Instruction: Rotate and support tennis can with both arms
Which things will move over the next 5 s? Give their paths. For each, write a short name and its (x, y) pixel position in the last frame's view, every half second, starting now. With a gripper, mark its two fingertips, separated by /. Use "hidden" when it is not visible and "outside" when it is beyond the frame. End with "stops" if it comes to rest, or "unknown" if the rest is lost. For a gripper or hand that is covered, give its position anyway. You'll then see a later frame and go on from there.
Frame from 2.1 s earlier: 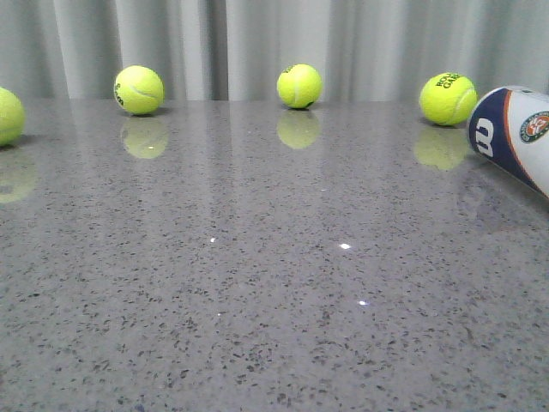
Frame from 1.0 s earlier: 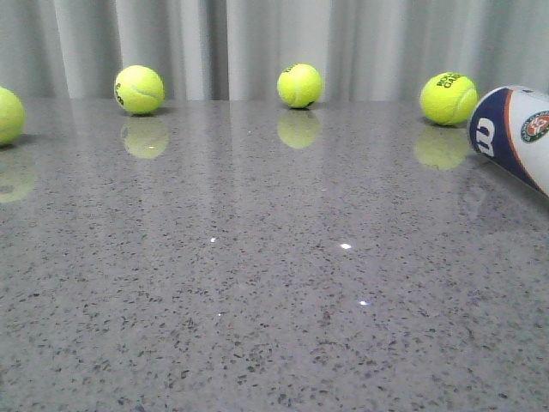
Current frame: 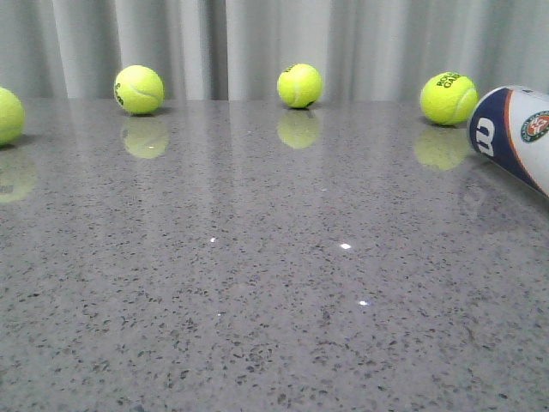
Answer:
white and blue tennis can: (527, 137) (527, 137) (522, 122) (468, 118) (379, 131) (311, 143) (302, 147) stops
robot's right gripper: outside outside outside (487, 123)/(543, 129) (346, 155)/(374, 147) (342, 186)/(336, 163) (334, 194)/(326, 165) (341, 175)/(331, 146) (351, 79)/(351, 79) (435, 26)/(435, 26) outside

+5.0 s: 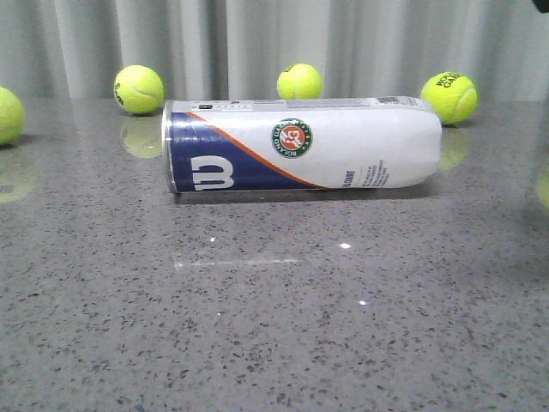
white and blue tennis can: (301, 144) (299, 143) (299, 142) (300, 144) (300, 145) (300, 143) (300, 143) (295, 106) (287, 60) (280, 14) (240, 11)
robot's left gripper: outside outside outside outside outside/(35, 52) (118, 136)/(146, 60) (188, 145)/(214, 79) (239, 139)/(247, 114) (247, 108)/(248, 104) outside outside

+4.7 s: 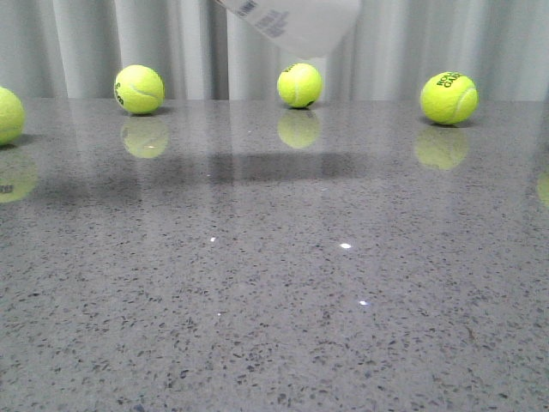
white and blue tennis can: (270, 4) (220, 15) (197, 29) (183, 50) (163, 65) (150, 69) stops

